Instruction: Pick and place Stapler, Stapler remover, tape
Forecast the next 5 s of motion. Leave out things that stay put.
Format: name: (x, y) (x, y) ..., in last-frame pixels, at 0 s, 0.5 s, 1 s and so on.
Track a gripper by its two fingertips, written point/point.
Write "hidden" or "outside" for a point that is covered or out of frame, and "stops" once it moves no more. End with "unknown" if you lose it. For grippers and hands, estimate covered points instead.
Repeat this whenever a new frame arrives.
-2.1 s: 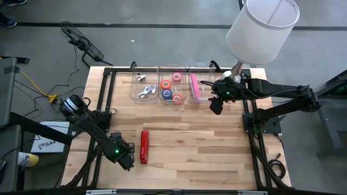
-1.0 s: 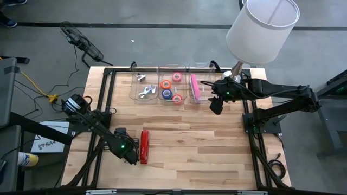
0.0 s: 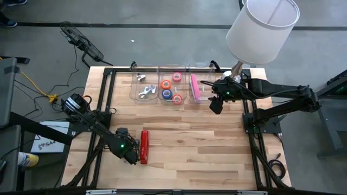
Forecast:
robot's left gripper: (122, 143)/(126, 143) (129, 135)/(133, 135) (137, 125)/(141, 125) (141, 108)/(145, 109) (143, 92)/(147, 93) (141, 80)/(144, 82) (139, 81)/(142, 82) (142, 82)/(145, 84) (142, 83)/(146, 85) (142, 83)/(147, 85) (142, 78)/(150, 82)

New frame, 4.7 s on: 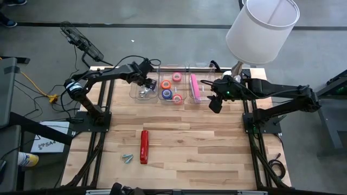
robot's left gripper: (143, 81)/(149, 84) (140, 77)/(149, 80) (134, 79)/(141, 84) (128, 91)/(135, 97) (125, 108)/(132, 116) (119, 129)/(128, 139) (122, 143)/(130, 154) (124, 152)/(131, 163) (125, 154)/(132, 165) (125, 154)/(132, 165) (123, 155)/(129, 166)

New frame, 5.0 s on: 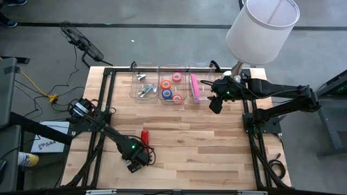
teal staple remover: (128, 158) hidden hidden hidden hidden hidden hidden hidden hidden hidden (146, 86)
robot's left gripper: (123, 155)/(129, 166) (123, 157)/(126, 164) (124, 158)/(126, 163) (121, 154)/(124, 159) (121, 153)/(124, 158) (131, 142)/(134, 146) (146, 121)/(150, 124) (151, 93)/(156, 94) (144, 85)/(149, 86) (145, 88)/(149, 88) (144, 88)/(150, 89)

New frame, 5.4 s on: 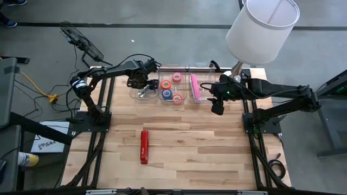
robot's left gripper: (141, 88)/(151, 89) (138, 84)/(148, 85) (136, 87)/(147, 90) (139, 102)/(150, 106) (138, 117)/(149, 120) (138, 126)/(150, 129) (137, 134)/(151, 136) (139, 139)/(152, 140) (140, 143)/(150, 144) (140, 144)/(150, 146) (138, 144)/(149, 146)

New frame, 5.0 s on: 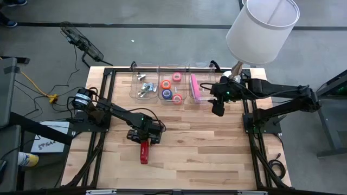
red stapler: (144, 147) (144, 147) (144, 147) (147, 146) (153, 143) (161, 136) (169, 123) (175, 111) (180, 99) (183, 97) (187, 94)
robot's left gripper: (138, 144)/(149, 146) (138, 144)/(148, 146) (139, 145)/(146, 146) (142, 144)/(149, 145) (151, 140)/(157, 143) (161, 133)/(167, 135) (171, 116)/(177, 120) (176, 97)/(182, 101) (181, 91)/(186, 97) (188, 90)/(192, 97) (189, 89)/(193, 96)
robot's right gripper: (208, 101)/(210, 94) (208, 101)/(210, 94) (208, 101)/(210, 94) (208, 101)/(210, 94) (208, 101)/(209, 94) (207, 103)/(209, 97) (205, 108)/(206, 101) (200, 109)/(200, 100) (190, 110)/(190, 99) (187, 113)/(184, 102) (186, 108)/(184, 97)

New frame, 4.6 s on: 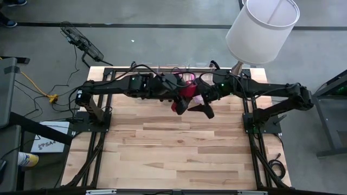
red stapler: (184, 96) (188, 93) (191, 91) (193, 89) (194, 88) (193, 87) (193, 87) (192, 84) (194, 77) (198, 65) (200, 66)
robot's left gripper: (189, 89)/(193, 96) (189, 89)/(193, 96) (193, 88)/(196, 96) (196, 84)/(200, 92) (198, 84)/(201, 92) (198, 84)/(201, 92) (197, 84)/(201, 92) (194, 77)/(201, 90) (180, 70)/(188, 83) (154, 69)/(162, 82) (158, 70)/(160, 83)
robot's right gripper: (187, 112)/(184, 101) (187, 106)/(185, 96) (189, 109)/(186, 99) (188, 110)/(183, 99) (186, 106)/(183, 99) (185, 101)/(183, 96) (185, 101)/(183, 96) (186, 100)/(184, 95) (188, 91)/(188, 86) (191, 76)/(194, 73) (196, 76)/(200, 75)

